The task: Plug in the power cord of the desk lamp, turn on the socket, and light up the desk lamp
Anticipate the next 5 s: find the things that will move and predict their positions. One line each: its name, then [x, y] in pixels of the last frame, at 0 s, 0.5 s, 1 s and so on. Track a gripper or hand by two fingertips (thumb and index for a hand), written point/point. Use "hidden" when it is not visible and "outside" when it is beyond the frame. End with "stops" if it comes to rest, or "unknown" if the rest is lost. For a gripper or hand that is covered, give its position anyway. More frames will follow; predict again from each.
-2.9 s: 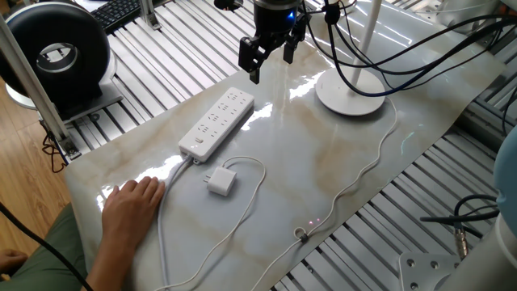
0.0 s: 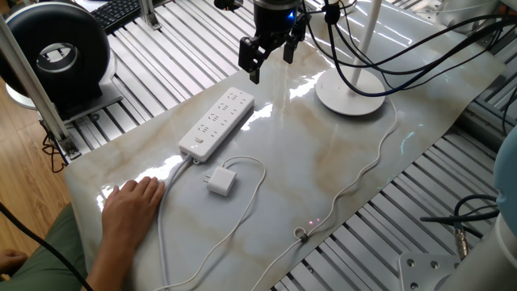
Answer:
white plug adapter: [221, 181] [221, 181] [221, 181] [221, 181] [221, 181] [221, 181] hidden [252, 179] [231, 167] [259, 179] [252, 176]
human hand: [163, 188]/[156, 178] [163, 188]/[156, 178] [163, 188]/[156, 178] [163, 188]/[156, 178] [163, 188]/[156, 178] [163, 188]/[156, 178] [204, 168]/[225, 150] [242, 192]/[255, 189] [227, 181]/[240, 177] [238, 188]/[247, 184] [237, 192]/[246, 189]
gripper: [256, 81]/[287, 63] [256, 81]/[287, 63] [256, 81]/[287, 63] [256, 81]/[287, 63] [269, 83]/[270, 83] [266, 93]/[266, 93] [261, 97]/[261, 96] [255, 100]/[256, 100] [255, 106]/[255, 106] [254, 109]/[255, 109] [253, 105]/[254, 105]

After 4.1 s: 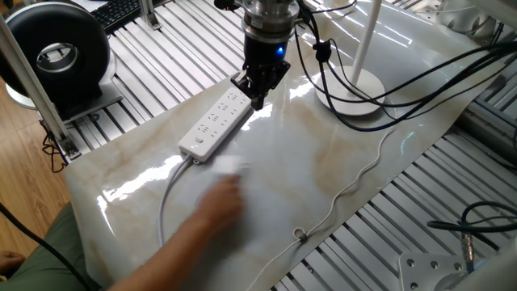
white plug adapter: [227, 165] [267, 183] [248, 175] [250, 171] [256, 165] [263, 161] [265, 151] [252, 161] [232, 180] [262, 144] [248, 163]
human hand: [224, 179]/[237, 175] [242, 190]/[250, 187] [236, 192]/[245, 189] [229, 195]/[236, 191] [232, 192]/[240, 188] [245, 186]/[254, 183] [253, 164]/[263, 160] [242, 175]/[251, 171] [227, 195]/[238, 192] [258, 155]/[271, 150] [238, 177]/[250, 172]
gripper: [255, 107]/[256, 107] [254, 109]/[255, 109] [253, 105]/[254, 105] [267, 115]/[268, 115] [267, 120]/[269, 119] [258, 132]/[260, 131] [262, 131]/[266, 127] [266, 132]/[269, 129] [270, 128]/[276, 124] [268, 126]/[273, 120] [262, 128]/[271, 118]

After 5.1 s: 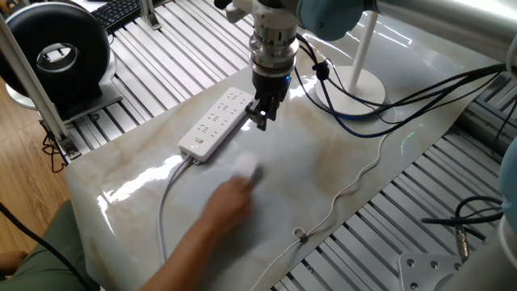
white plug adapter: [246, 167] [225, 166] [250, 145] [254, 145] [255, 145] [256, 143] [258, 141] [260, 139] [259, 135] [256, 129] [254, 119]
human hand: [234, 181]/[246, 177] [226, 178]/[238, 173] [257, 166]/[264, 160] [263, 163]/[269, 156] [263, 163]/[269, 156] [263, 162]/[270, 155] [264, 161]/[271, 154] [265, 161]/[272, 155] [246, 170]/[260, 165] [186, 196]/[198, 190] [162, 201]/[175, 196]
gripper: [260, 129]/[270, 118] [252, 132]/[264, 122] [243, 138]/[256, 128] [241, 139]/[253, 130] [243, 138]/[256, 128] [244, 137]/[258, 129] [247, 138]/[261, 131] [256, 136]/[257, 136] [255, 133]/[255, 133] [250, 124]/[250, 124] [248, 120]/[248, 119]

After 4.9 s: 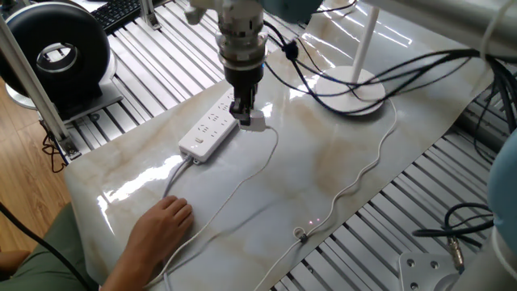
white plug adapter: [253, 121] [256, 112] [233, 100] [227, 90] [228, 89] [232, 92] [234, 96] stops
human hand: [163, 201]/[176, 196] [158, 201]/[172, 196] [156, 192]/[169, 186] [156, 190]/[168, 184] stops
gripper: [248, 120]/[248, 119] [251, 112]/[251, 112] [233, 100]/[233, 100] [229, 88]/[229, 88] [230, 88]/[229, 88] [234, 93]/[234, 93] [236, 97]/[236, 97] stops

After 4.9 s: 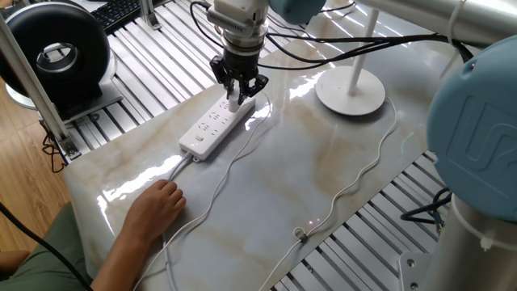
white plug adapter: [235, 99] [235, 100] [235, 100] [235, 101] [236, 102] [236, 103] [243, 99] [249, 95] stops
white power strip: [217, 123] [217, 123] [217, 123] [217, 123] [217, 123] [217, 123] [224, 119] [229, 116] stops
gripper: [236, 100]/[236, 100] [236, 100]/[236, 100] [237, 101]/[237, 101] [237, 102]/[237, 102] [236, 103]/[236, 103] [237, 104]/[237, 104] [236, 105]/[236, 104] [265, 95]/[238, 80] [272, 87]/[254, 76] [270, 89]/[270, 88] [251, 99]/[251, 99]

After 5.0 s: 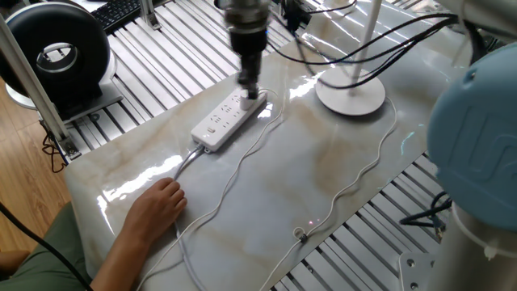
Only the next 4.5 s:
gripper: [251, 99]/[251, 99] [223, 105]/[223, 105] [207, 109]/[208, 109] [202, 113]/[202, 113] [201, 117]/[201, 116] [205, 121]/[205, 121] [209, 125]/[210, 125] stops

